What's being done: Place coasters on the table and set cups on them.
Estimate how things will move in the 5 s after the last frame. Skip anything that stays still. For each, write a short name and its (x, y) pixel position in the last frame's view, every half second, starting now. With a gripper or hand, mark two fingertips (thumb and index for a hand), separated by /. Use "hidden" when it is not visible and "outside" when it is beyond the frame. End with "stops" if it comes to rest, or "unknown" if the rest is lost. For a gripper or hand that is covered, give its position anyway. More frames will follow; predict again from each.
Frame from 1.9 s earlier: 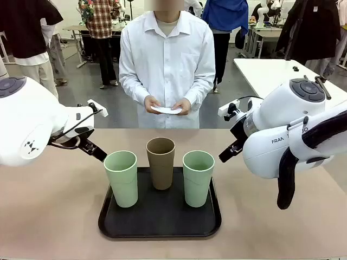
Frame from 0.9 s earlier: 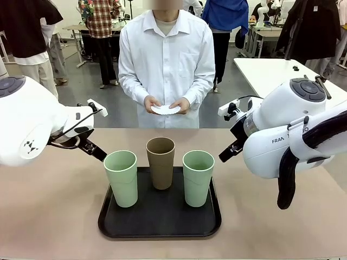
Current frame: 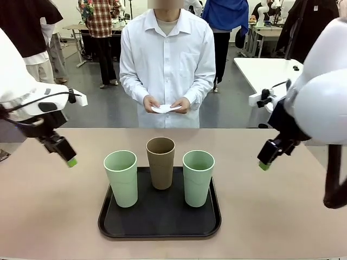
white paper coaster: (164, 109) (164, 108) (164, 108) (164, 107) (165, 107) (163, 109) (149, 109) (85, 134) (63, 150) (60, 155) (60, 155)
white paper coaster: (168, 109) (169, 108) (169, 108) (170, 107) (170, 107) (168, 109) (167, 107) (167, 102) (167, 101) (164, 103) (158, 107)
white paper coaster: (166, 109) (167, 108) (168, 108) (168, 107) (168, 107) (167, 109) (166, 107) (166, 102) (166, 101) (163, 103) (156, 107)
hand on the left: (159, 106)/(160, 112) (158, 106)/(159, 111) (158, 106)/(159, 110) (157, 106)/(159, 110) (157, 106)/(158, 110) (156, 107)/(156, 111) (142, 108)/(146, 112) (82, 130)/(77, 129) (61, 146)/(51, 144) (76, 144)/(66, 143) (121, 122)/(117, 125)
hand on the right: (171, 106)/(173, 111) (172, 106)/(173, 110) (173, 106)/(172, 110) (173, 106)/(172, 110) (173, 106)/(175, 110) (172, 108)/(173, 112) (173, 106)/(169, 110) (174, 101)/(166, 105) (174, 100)/(166, 105) (171, 102)/(165, 107) (163, 107)/(160, 111)
robot's left gripper: (72, 165)/(55, 151) (67, 166)/(49, 154) (57, 134)/(50, 143) (36, 129)/(35, 153) (28, 133)/(25, 157) stops
robot's right gripper: (286, 154)/(264, 167) (289, 155)/(265, 167) (300, 140)/(289, 125) (326, 134)/(344, 104) (315, 165)/(328, 138) (322, 162)/(337, 135) stops

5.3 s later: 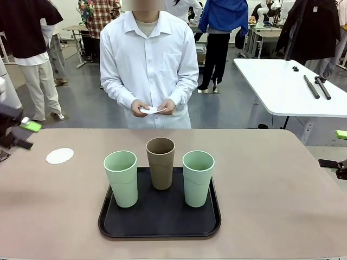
white paper coaster: (154, 110) (156, 110) (163, 110) (167, 110) (168, 109) (166, 109) (165, 110) (165, 110) (166, 110) stops
white paper coaster: (152, 110) (154, 110) (161, 110) (165, 110) (165, 109) (164, 109) (163, 110) (163, 110) (164, 110) stops
hand on the left: (149, 109)/(147, 114) (149, 109)/(148, 115) (156, 109)/(156, 114) (160, 109)/(159, 114) (160, 108)/(160, 114) (158, 108)/(158, 113) (157, 108)/(157, 114) (157, 108)/(157, 114) (159, 109)/(158, 114) stops
hand on the right: (158, 109)/(157, 113) (159, 109)/(159, 113) (168, 109)/(168, 113) (173, 109)/(174, 113) (173, 108)/(174, 113) (172, 108)/(173, 113) (171, 109)/(172, 113) (171, 109)/(172, 113) (172, 109)/(173, 113) stops
robot's left gripper: (37, 132)/(32, 149) (61, 135)/(53, 131) (71, 149)/(65, 136) (69, 148)/(63, 136) (73, 146)/(85, 135) (81, 158)/(96, 143) (83, 163)/(96, 145) (84, 163)/(97, 145) (81, 167)/(97, 150) (82, 181)/(98, 162) (91, 183)/(105, 166)

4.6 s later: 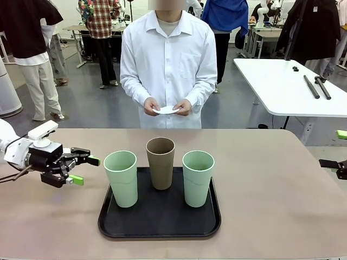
light green cup: (123, 178) (123, 178) (123, 178) (123, 178) (123, 179) (123, 180) (123, 182) (113, 148) (96, 107) (92, 105) (52, 100)
robot's left gripper: (84, 182)/(99, 163) (94, 183)/(107, 166) (106, 184)/(120, 167) (112, 189)/(126, 172) (116, 194)/(131, 177) (119, 202)/(136, 184) (128, 198)/(134, 192) (121, 176)/(133, 161) (100, 123)/(105, 111) (95, 124)/(102, 113) (60, 115)/(66, 103)

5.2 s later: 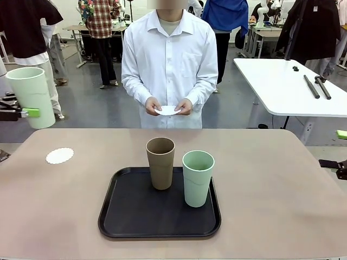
light green cup: (33, 97) (31, 103) (37, 102) (41, 103) (42, 105) (48, 119) (49, 125) (50, 129) (51, 134) (52, 136) (51, 138)
robot's left gripper: (42, 113)/(47, 103) (35, 119)/(38, 110) (47, 115)/(48, 106) (48, 115)/(48, 107) (49, 120)/(51, 111) (55, 133)/(58, 124) (53, 138)/(58, 129) (54, 142)/(59, 133) (56, 146)/(61, 137) (57, 149)/(61, 140) (55, 151)/(61, 140)

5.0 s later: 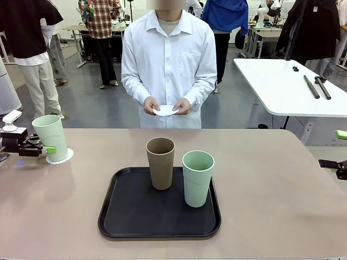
robot's left gripper: (55, 151)/(61, 140) (54, 152)/(60, 141) (52, 156)/(59, 145) (46, 159)/(52, 147) (26, 151)/(29, 139) (23, 127)/(11, 117) (8, 144)/outside (23, 145)/(12, 130) (20, 146)/(10, 132) (21, 146)/(10, 133) (8, 131)/outside

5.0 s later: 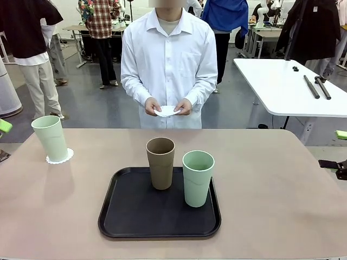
white paper coaster: (169, 111) (169, 112) (169, 112) (169, 112) (195, 114) (221, 116) (260, 136) (269, 147) (270, 150) stops
white paper coaster: (166, 111) (166, 112) (166, 112) (165, 112) (165, 108) (165, 104) (165, 103) (164, 103) (160, 105) (155, 107) (151, 109)
hand on the left: (161, 110)/(159, 115) (161, 111)/(159, 115) (160, 111)/(159, 115) (160, 111)/(159, 115) (160, 107)/(162, 111) (161, 103)/(164, 107) (161, 102)/(165, 106) (159, 102)/(163, 106) (156, 104)/(158, 108) (152, 107)/(153, 110) (148, 109)/(147, 113)
hand on the right: (175, 110)/(176, 114) (174, 111)/(176, 115) (174, 112)/(176, 115) (173, 112)/(176, 115) (201, 113)/(200, 117) (228, 114)/(223, 119) (260, 133)/(266, 130) (266, 143)/(273, 139) (237, 135)/(241, 133) (200, 123)/(200, 124) (162, 112)/(159, 115)
robot's left gripper: (8, 131)/outside outside outside outside outside outside outside stops

